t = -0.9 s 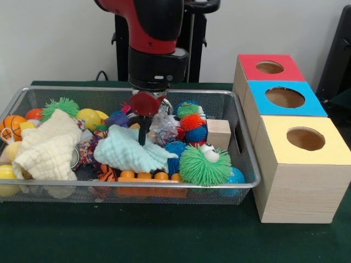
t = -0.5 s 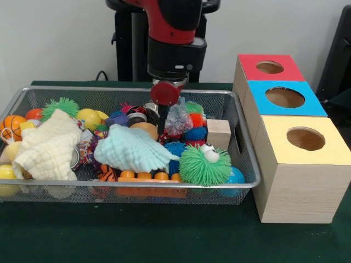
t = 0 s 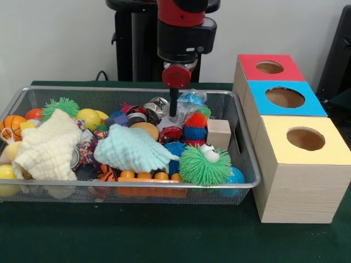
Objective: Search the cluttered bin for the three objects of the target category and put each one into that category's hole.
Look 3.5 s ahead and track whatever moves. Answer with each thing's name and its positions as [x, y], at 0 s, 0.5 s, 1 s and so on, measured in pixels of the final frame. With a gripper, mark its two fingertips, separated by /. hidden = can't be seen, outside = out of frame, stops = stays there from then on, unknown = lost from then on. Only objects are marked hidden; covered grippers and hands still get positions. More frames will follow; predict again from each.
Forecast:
crumpled clear plastic bottle: [185, 106] [176, 106] [165, 113] stops
small green spiky ball: [200, 114] [194, 112] [190, 111] stops
gripper: [172, 111]/[172, 101] [164, 107]/[165, 96] [160, 105]/[162, 95] [162, 101]/[164, 91] [167, 100]/[168, 89] [159, 100]/[159, 89] [149, 102]/[147, 92] [148, 105]/[146, 94]

